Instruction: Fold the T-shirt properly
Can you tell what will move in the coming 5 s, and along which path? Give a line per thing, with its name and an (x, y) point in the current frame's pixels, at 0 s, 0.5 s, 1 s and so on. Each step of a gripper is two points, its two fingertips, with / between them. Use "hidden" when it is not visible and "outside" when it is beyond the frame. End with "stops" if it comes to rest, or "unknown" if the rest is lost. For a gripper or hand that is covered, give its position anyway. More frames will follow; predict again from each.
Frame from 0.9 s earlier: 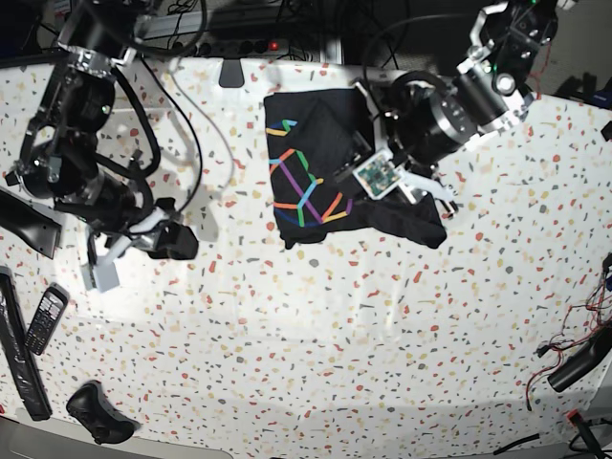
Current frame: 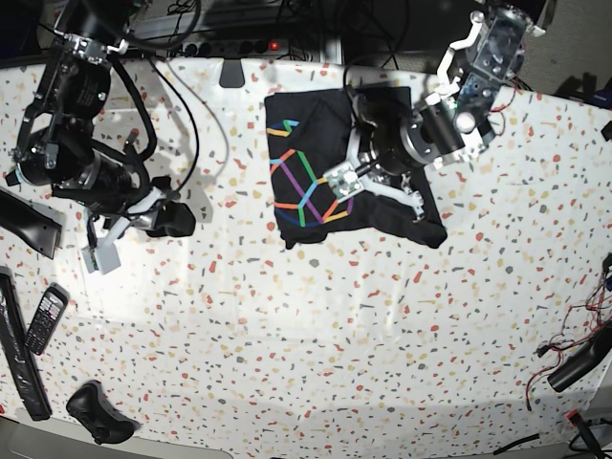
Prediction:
black T-shirt with colorful geometric print: (350, 164) (356, 162) (361, 161) (375, 158) (382, 156) (373, 166) (357, 183) (351, 208) (358, 228) (368, 230) (368, 230)
robot's left gripper: (328, 181)/(327, 179) (346, 167)/(345, 165) (420, 143)/(419, 142) (474, 167)/(458, 150) (440, 165)/(440, 165) (431, 150)/(431, 150) (430, 168)/(430, 168) (399, 253)/(399, 253) (399, 293)/(399, 293) (438, 263)/(438, 263) (498, 196)/(498, 196)
robot's right gripper: (183, 242)/(164, 247) (183, 242)/(164, 247) (183, 243)/(164, 248) (183, 242)/(164, 248) (245, 242)/(245, 242) (320, 240)/(320, 240) (269, 224)/(269, 224) (262, 190)/(261, 190) (299, 190)/(299, 191) (249, 215)/(249, 215) (177, 165)/(176, 165)

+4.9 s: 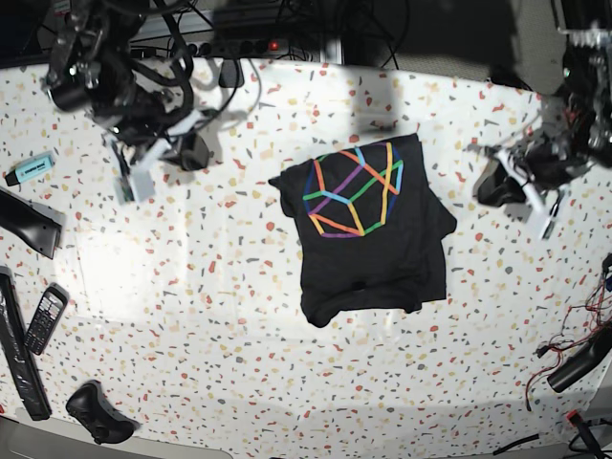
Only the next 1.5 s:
robot's left gripper: (479, 214)/(479, 214) (533, 86)/(533, 86) (506, 2)/(506, 2) outside
robot's right gripper: (197, 182)/(196, 182) (103, 67)/(103, 67) outside outside

